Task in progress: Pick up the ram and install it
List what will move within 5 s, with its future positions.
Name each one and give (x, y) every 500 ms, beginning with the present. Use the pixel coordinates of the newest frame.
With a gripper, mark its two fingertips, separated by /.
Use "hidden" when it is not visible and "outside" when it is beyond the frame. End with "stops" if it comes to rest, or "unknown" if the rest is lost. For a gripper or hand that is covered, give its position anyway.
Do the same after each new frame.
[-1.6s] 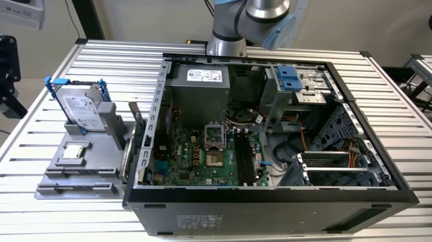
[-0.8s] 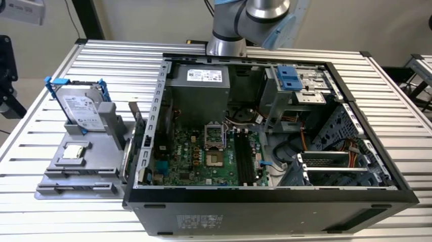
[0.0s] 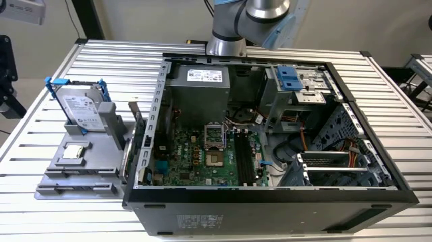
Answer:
gripper: (20, 117)/(20, 117) (20, 117)/(20, 117) (20, 117)/(20, 117) (20, 117)/(20, 117) (20, 117)/(20, 117) (20, 117)/(20, 117) (25, 90)/(1, 137) (25, 90)/(1, 137) (28, 91)/(1, 138) stops

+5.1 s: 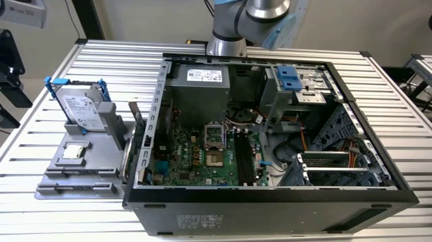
gripper: (29, 91)/(1, 138) (31, 93)/(3, 140) (33, 96)/(6, 143) (35, 99)/(8, 145) (37, 102)/(11, 149) (39, 105)/(14, 151) (39, 105)/(14, 151) (42, 109)/(17, 155) (45, 113)/(21, 158) (47, 116)/(25, 161) (49, 119)/(27, 164)

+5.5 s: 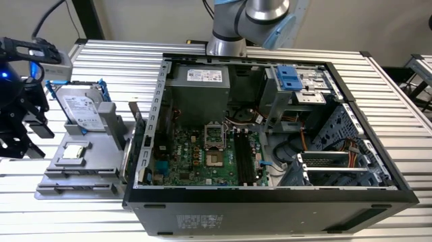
gripper: (51, 123)/(30, 168) (53, 127)/(33, 172) (55, 132)/(35, 177) (56, 137)/(37, 182) (59, 140)/(39, 185) (62, 143)/(43, 188) (64, 146)/(45, 190) (66, 148)/(47, 192) (68, 151)/(50, 195) (70, 154)/(52, 197) (72, 156)/(54, 199)

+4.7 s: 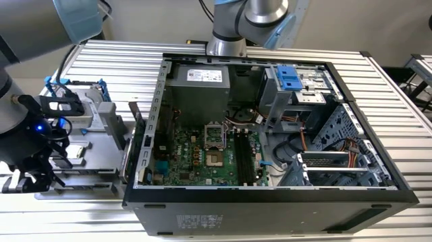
gripper: (70, 155)/(53, 197) (72, 157)/(55, 200) (74, 160)/(57, 202) (76, 162)/(59, 204) (77, 165)/(61, 206) stops

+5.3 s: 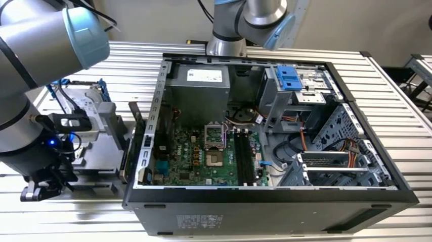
RAM stick: (76, 187) (76, 187) (76, 186) (76, 185) (76, 185) (75, 184) (74, 184) (73, 184) (71, 183) (70, 181) (68, 180)
gripper: (77, 165)/(61, 205) (77, 165)/(61, 205) (72, 187)/(72, 187) (72, 187)/(72, 187) (72, 187)/(72, 187) (72, 187)/(72, 187) (72, 186)/(72, 186) (70, 184)/(70, 184) (69, 183)/(69, 183) stops

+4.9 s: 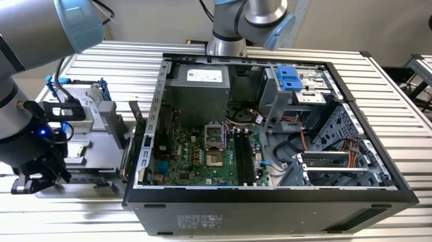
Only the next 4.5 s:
RAM stick: (69, 180) (67, 179) (66, 177) (65, 175) (63, 174) (62, 173) (61, 171) (59, 170) (58, 169) (57, 167)
gripper: (67, 181)/(67, 181) (65, 180)/(65, 180) (64, 178)/(64, 178) (62, 177)/(62, 177) (61, 175)/(61, 175) (59, 174)/(59, 174) (58, 172)/(58, 172) (56, 171)/(56, 171) (54, 169)/(54, 169) (53, 167)/(53, 167)

